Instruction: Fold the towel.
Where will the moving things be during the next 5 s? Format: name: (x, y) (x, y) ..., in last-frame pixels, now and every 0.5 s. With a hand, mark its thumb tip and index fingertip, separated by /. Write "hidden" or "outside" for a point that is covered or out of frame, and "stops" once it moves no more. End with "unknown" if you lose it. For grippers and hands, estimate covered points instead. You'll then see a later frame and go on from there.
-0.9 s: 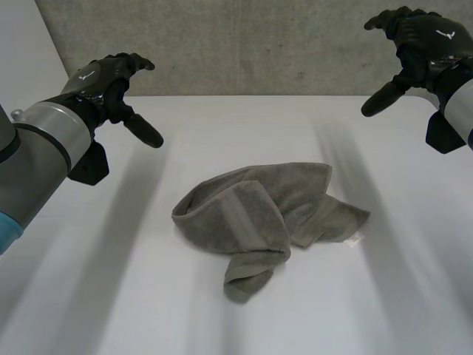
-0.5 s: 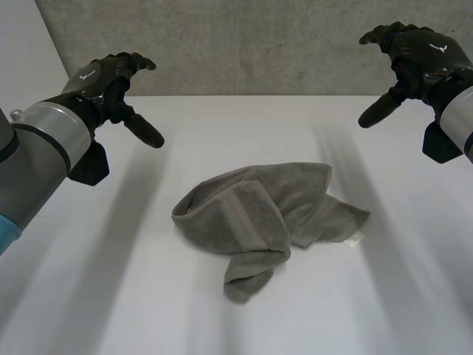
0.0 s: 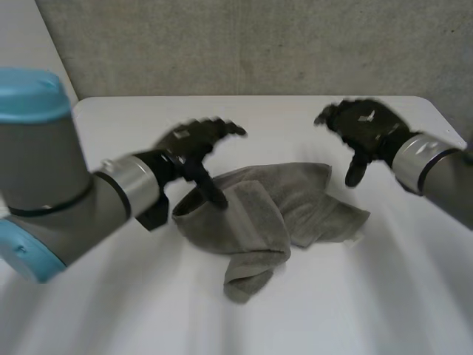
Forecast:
gray towel: (262, 217) (273, 198) (268, 194) (260, 198) (260, 198) (260, 198) (261, 197) (245, 201) (229, 204) stops
left robot hand: (223, 205)/(245, 134) (208, 192)/(222, 158) (184, 201)/(184, 161) (150, 206)/(144, 154) (231, 256)/(252, 192) (222, 235)/(234, 197) (219, 231)/(228, 201) (208, 225)/(216, 178) (197, 219)/(205, 155) (216, 224)/(217, 160) (241, 232)/(235, 171)
right robot hand: (350, 183)/(316, 122) (329, 150)/(310, 117) (293, 146)/(278, 115) (302, 180)/(277, 121) (336, 226)/(313, 165) (331, 225)/(313, 180) (336, 197)/(321, 168) (339, 200)/(319, 155) (342, 202)/(317, 142) (323, 191)/(305, 147) (299, 176)/(290, 156)

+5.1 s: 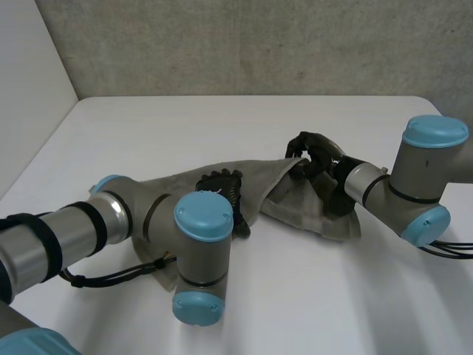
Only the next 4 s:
gray towel: (229, 205) (241, 194) (247, 189) (251, 204) (254, 209) stops
left robot hand: (246, 234)/(239, 174) (241, 229)/(230, 168) (199, 208)/(181, 144) (166, 207)/(159, 154) (157, 225)/(162, 194) (156, 234)/(163, 206) (141, 220)/(149, 201) (131, 223)/(140, 204) (131, 225)/(139, 206)
right robot hand: (294, 173)/(287, 158) (302, 138)/(290, 124) (307, 136)/(293, 121) (307, 196)/(293, 161) (325, 208)/(312, 171) (332, 205)/(317, 171) (342, 198)/(327, 182) (347, 210)/(327, 178) (344, 220)/(324, 183)

